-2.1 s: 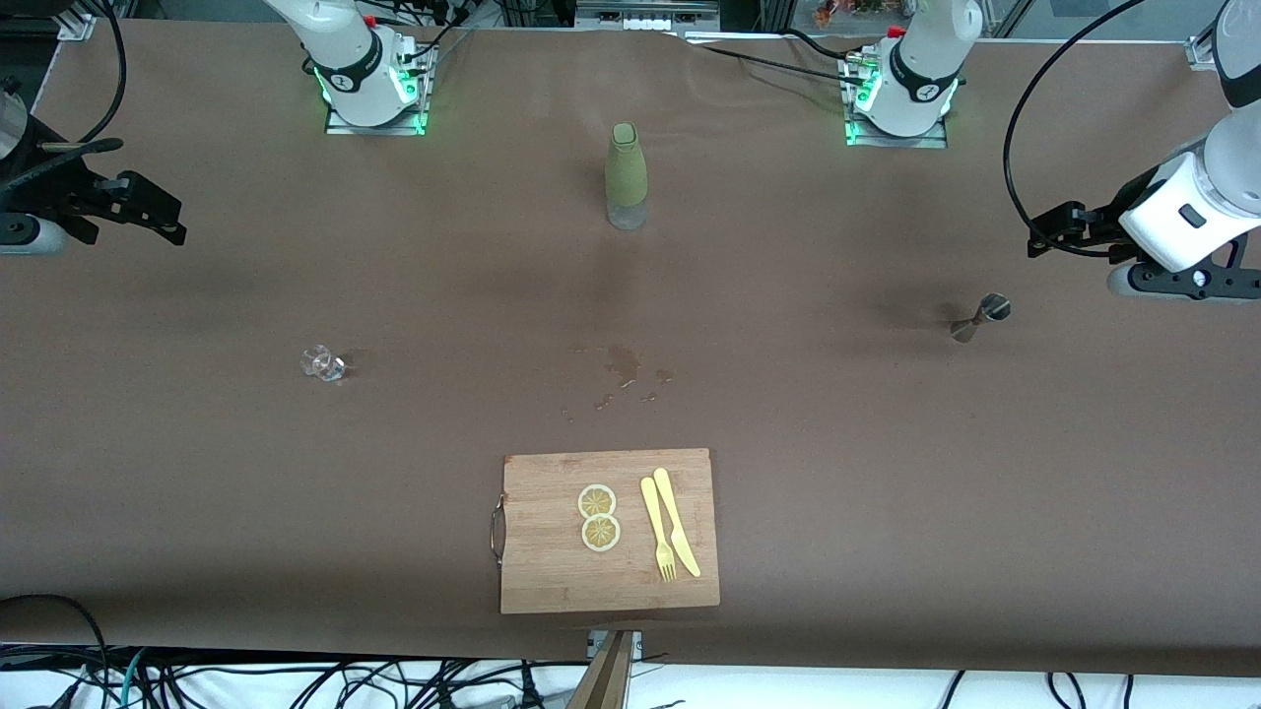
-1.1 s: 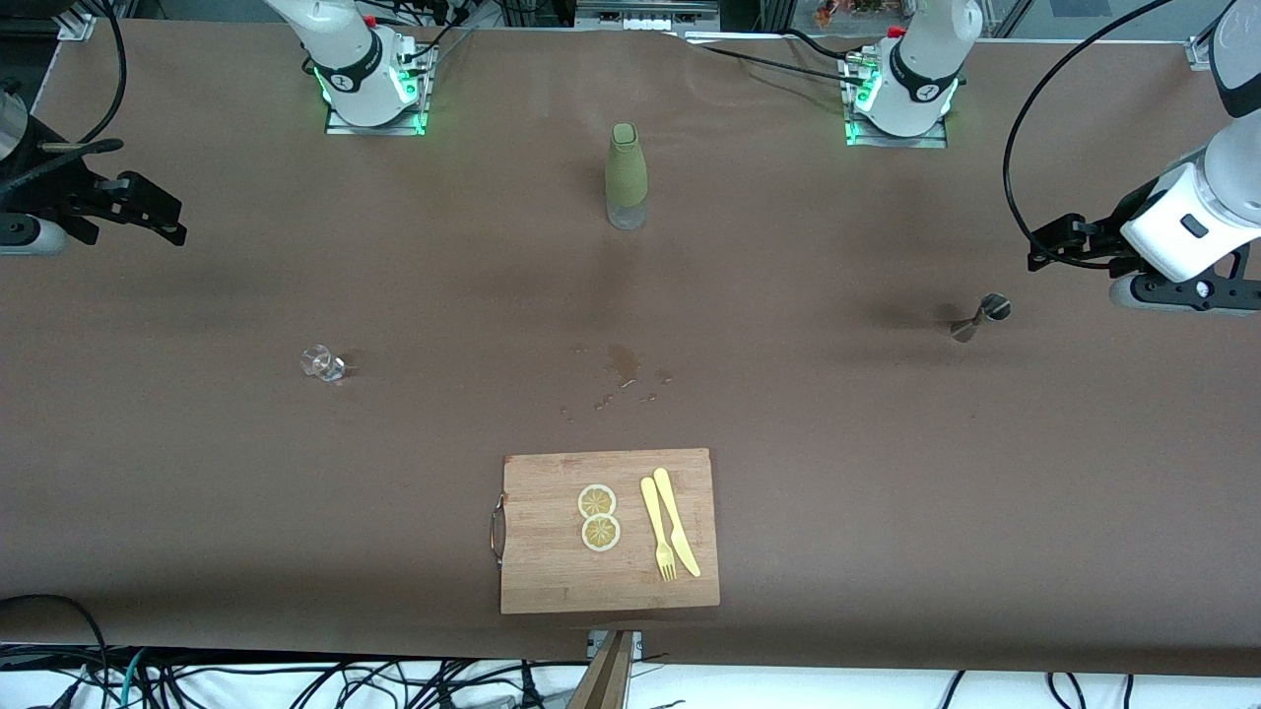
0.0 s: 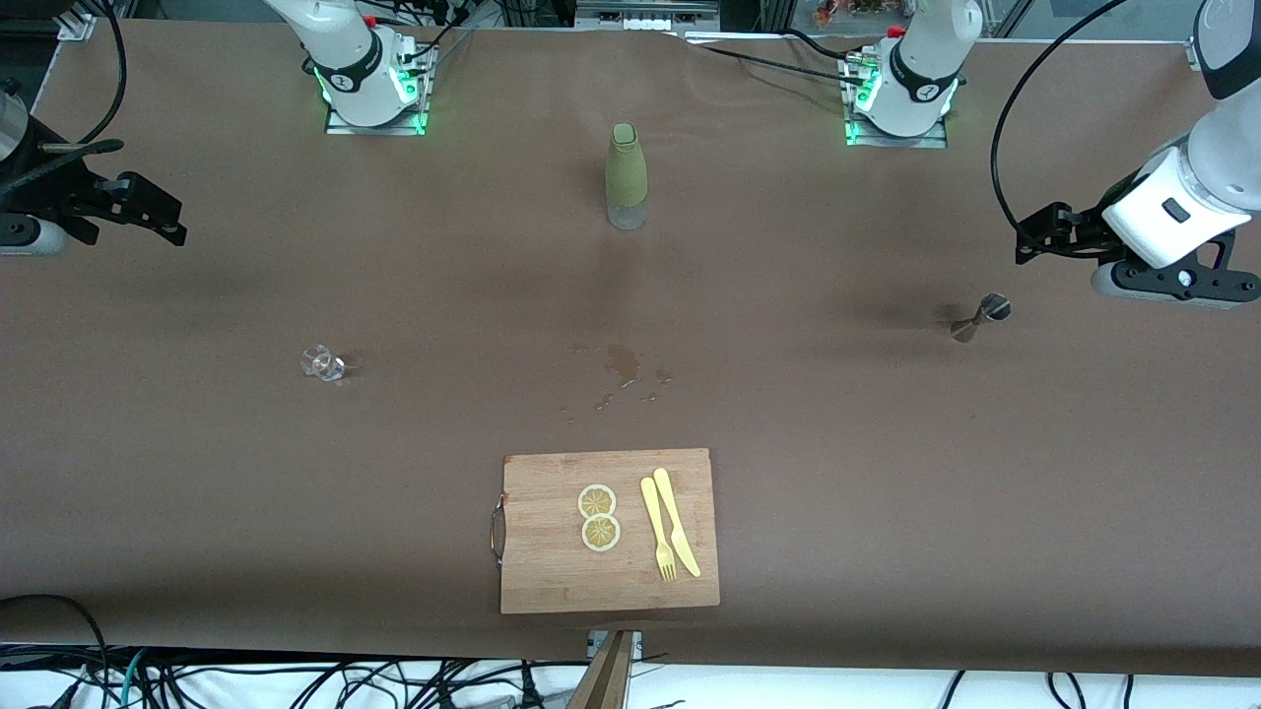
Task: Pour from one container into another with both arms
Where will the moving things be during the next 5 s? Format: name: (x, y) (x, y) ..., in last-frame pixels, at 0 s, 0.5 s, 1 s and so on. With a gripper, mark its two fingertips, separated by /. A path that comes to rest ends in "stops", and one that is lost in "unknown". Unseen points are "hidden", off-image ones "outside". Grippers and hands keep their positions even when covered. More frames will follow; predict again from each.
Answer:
robot's left gripper: (1021, 256)/(1096, 265) (1020, 262)/(1097, 272) (1023, 261)/(1098, 284) (1049, 260)/(1123, 290) (1103, 274)/(1177, 303) (1151, 283)/(1219, 317) (1182, 297)/(1239, 337) (1161, 314)/(1202, 355) (1122, 327)/(1149, 371) (1100, 331)/(1116, 383) (1083, 315)/(1092, 368)
robot's right gripper: (97, 238)/(179, 239) (98, 238)/(179, 239) (98, 238)/(179, 239) (99, 238)/(180, 239) (99, 238)/(180, 239) (113, 244)/(192, 237) (123, 286)/(186, 245) (154, 323)/(179, 266) (230, 358)/(233, 303) (267, 383)/(271, 331) (293, 391)/(298, 340)

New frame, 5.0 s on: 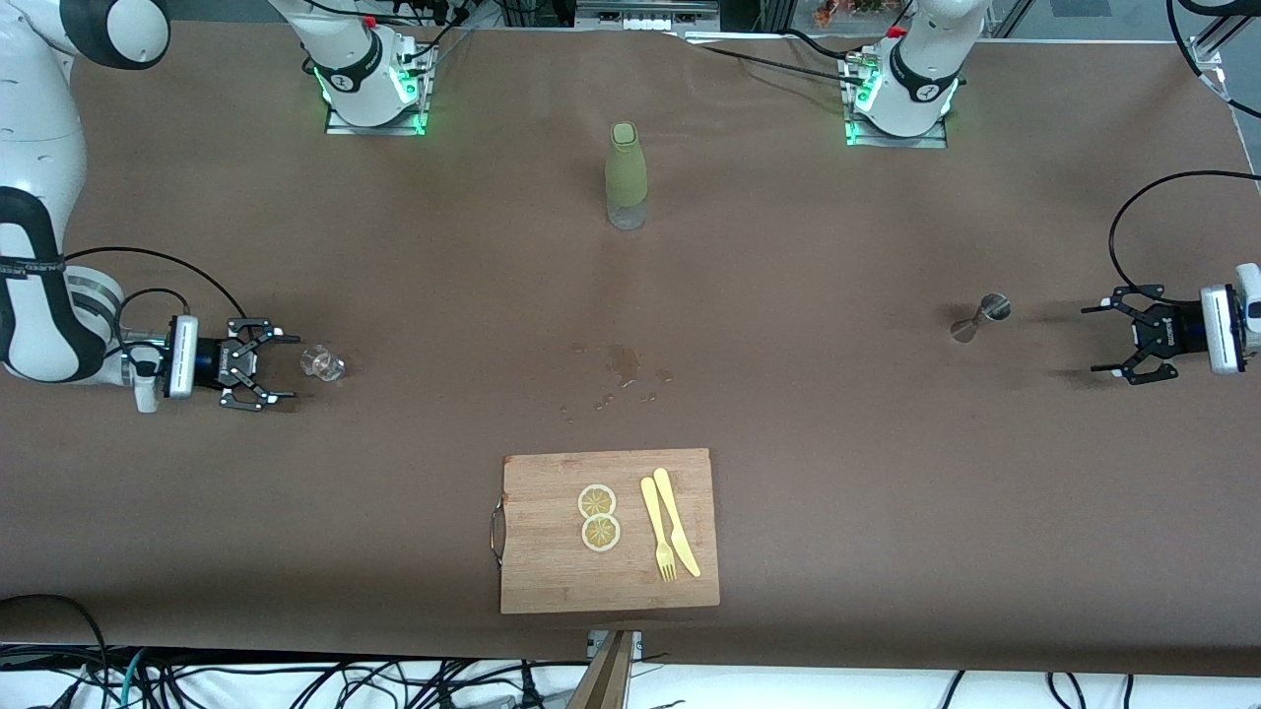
small clear glass: (323, 364) (323, 364) (323, 364) (324, 370) (350, 380) (391, 390) (464, 388) (512, 384) (529, 379) (542, 378) (554, 380)
metal jigger: (981, 317) (981, 317) (981, 317) (981, 317) (981, 317) (981, 317) (983, 315) (971, 327) (958, 324) (925, 326) (880, 331)
robot's left gripper: (1082, 315)/(1091, 367) (1039, 298)/(1043, 350) (1015, 295)/(1021, 346) (992, 298)/(999, 347) (968, 300)/(974, 347) (953, 308)/(957, 335) (951, 319)/(951, 324) (939, 325)/(939, 330) (926, 326)/(926, 331) (909, 324)/(909, 329) (850, 331)/(850, 336)
robot's right gripper: (294, 391)/(298, 340) (317, 396)/(320, 346) (327, 394)/(329, 349) (333, 386)/(334, 357) (353, 393)/(352, 366) (400, 404)/(401, 374) (467, 400)/(471, 369) (512, 399)/(518, 368) (525, 390)/(531, 359) (539, 389)/(547, 358) (540, 392)/(550, 362)

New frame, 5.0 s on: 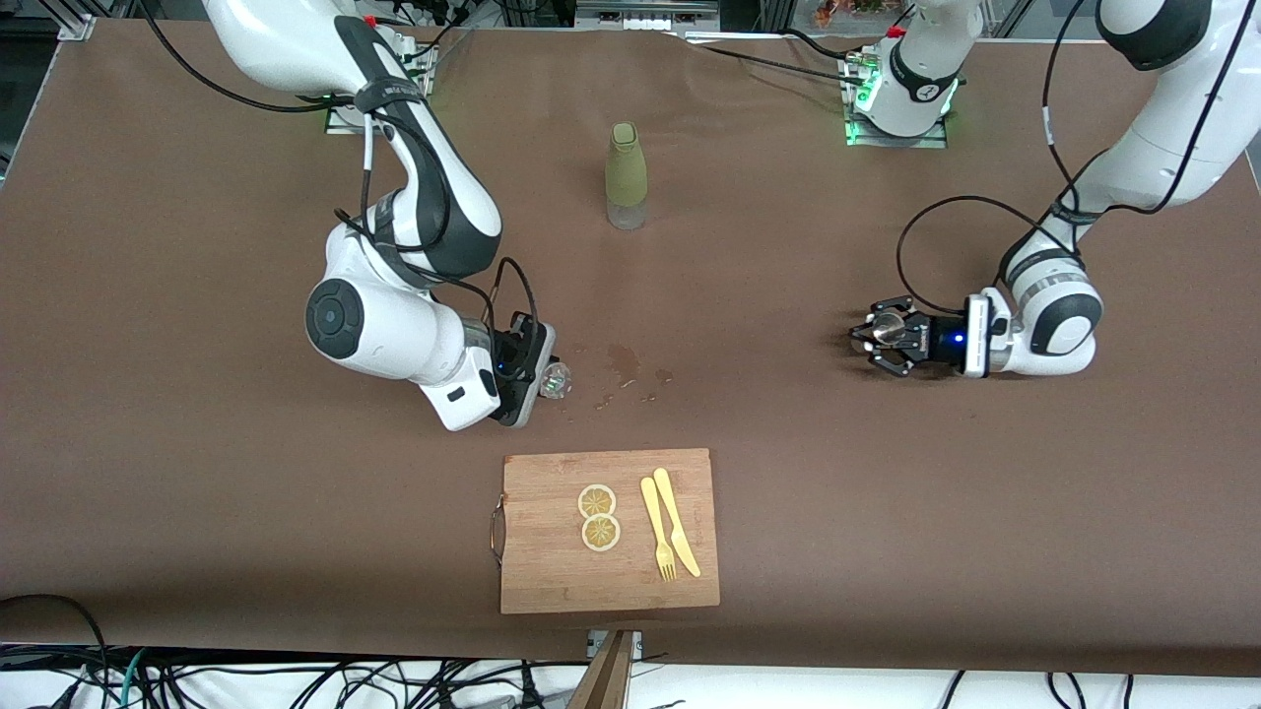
small clear glass: (554, 380) (560, 382) (581, 371) (595, 362) hidden hidden hidden hidden hidden hidden hidden
metal jigger: (879, 331) (808, 337) (744, 336) (698, 337) (674, 341) (661, 343) (649, 343) (646, 343) (644, 343) (646, 344) (686, 358)
robot's left gripper: (849, 331)/(849, 336) (777, 337)/(777, 343) (710, 337)/(710, 343) (667, 341)/(668, 347) (644, 345)/(645, 350) (631, 347)/(633, 352) (619, 346)/(620, 351) (615, 346)/(616, 351) (613, 346)/(615, 351) (614, 347)/(615, 352) (635, 367)/(637, 372)
robot's right gripper: (540, 392)/(551, 362) (544, 396)/(556, 366) (561, 385)/(574, 356) (580, 369)/(593, 342) (591, 352)/(605, 325) (603, 331)/(615, 305) (603, 321)/(615, 295) (601, 322)/(612, 296) (599, 324)/(610, 298) (594, 334)/(607, 307) (567, 354)/(580, 324)

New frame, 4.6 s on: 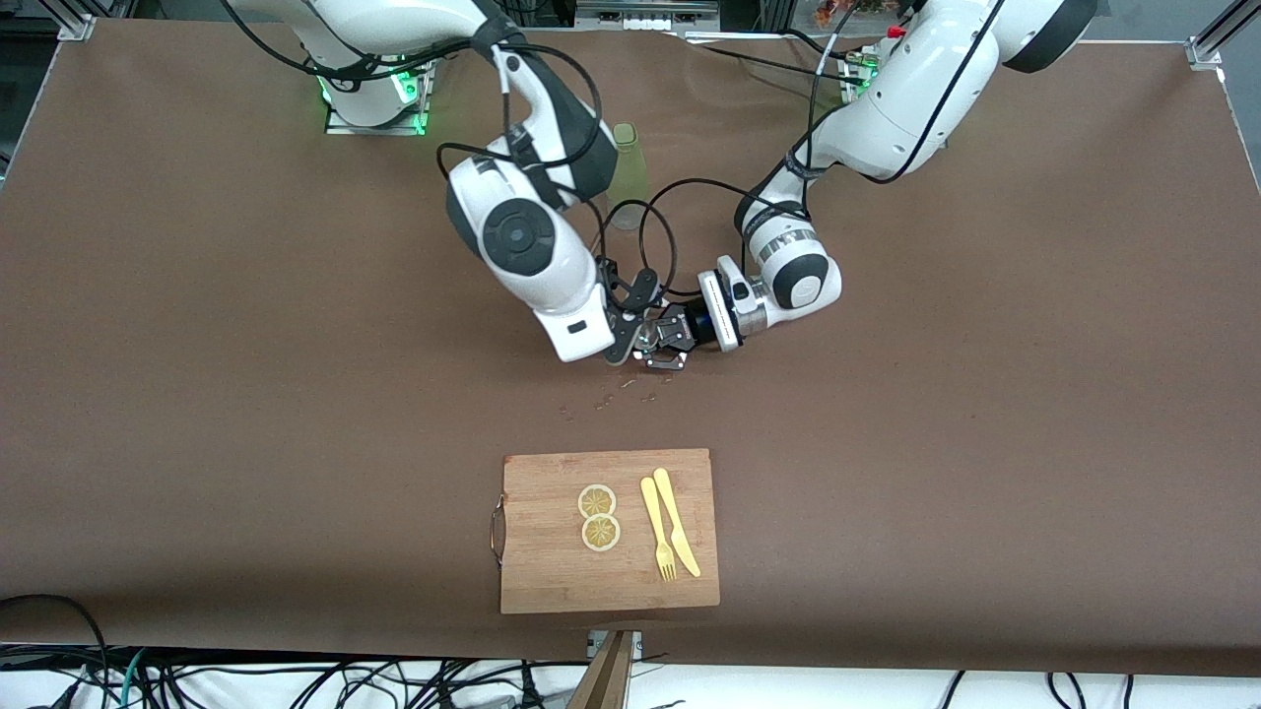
small clear glass: hidden hidden (463, 362) (399, 352) (334, 343) (314, 351) (311, 366) stops
metal jigger: (646, 345) (697, 362) (750, 377) (827, 363) (904, 349) (945, 341) (972, 335) stops
robot's left gripper: (615, 348)/(617, 353) (648, 376)/(650, 381) (725, 386)/(727, 391) (824, 372)/(825, 377) (884, 351)/(885, 357) (925, 340)/(925, 346) (943, 335)/(944, 340) (944, 333)/(945, 338) (942, 324)/(945, 344) (954, 309)/(960, 358) (994, 302)/(1000, 351)
robot's right gripper: (593, 336)/(606, 309) (551, 360)/(564, 330) (459, 377)/(468, 344) (393, 366)/(399, 335) (329, 355)/(335, 327) (331, 368)/(339, 342) (321, 382)/(330, 356) (325, 387)/(334, 359) (298, 396)/(315, 348) (223, 374)/(240, 321) (222, 360)/(247, 308)

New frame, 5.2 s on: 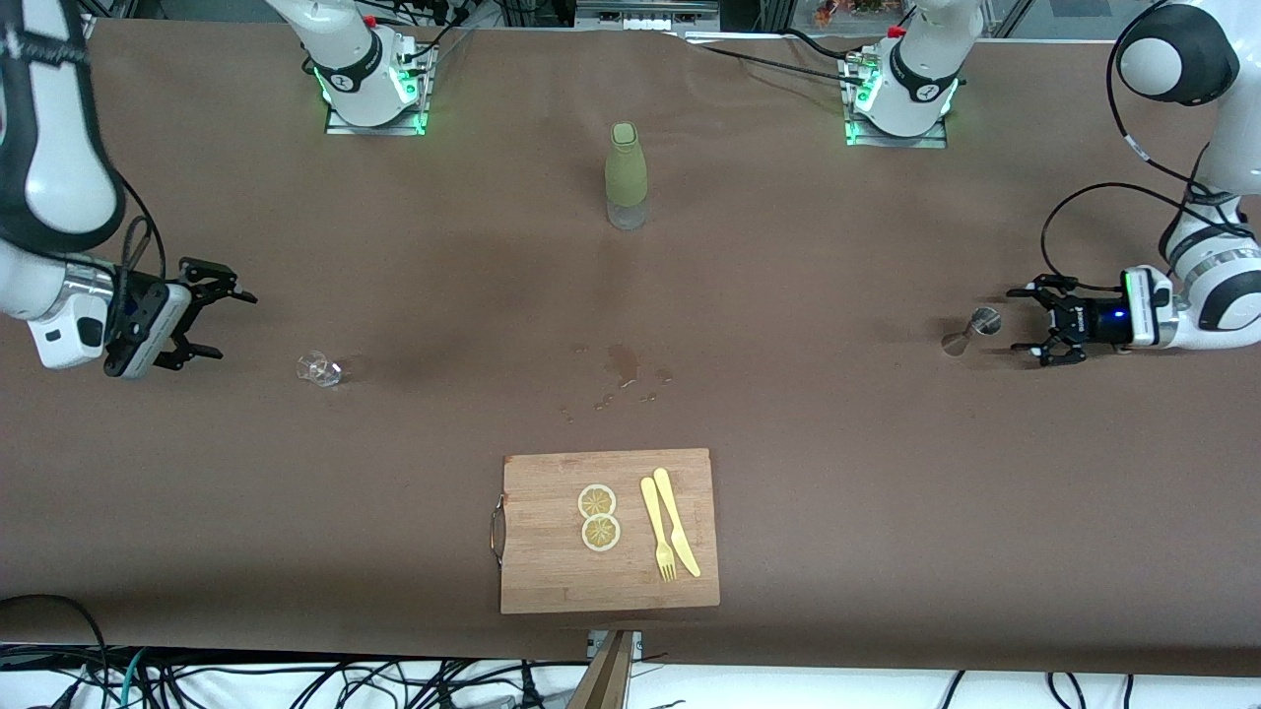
robot's left gripper: (1011, 295)/(1015, 345) (1072, 282)/(1067, 337) (1105, 256)/(1097, 317) (1078, 238)/(1075, 301) (1056, 230)/(1060, 293) (1025, 216)/(1047, 273) (1001, 208)/(1054, 252) (1014, 205)/(1085, 233) (999, 198)/(1075, 214) (1059, 200)/(1145, 209) (1058, 214)/(1143, 221)
robot's right gripper: (219, 351)/(251, 301) (235, 306)/(298, 280) (215, 236)/(285, 238) (109, 205)/(185, 215) (97, 204)/(174, 214) (85, 207)/(161, 220) (90, 216)/(166, 228) stops

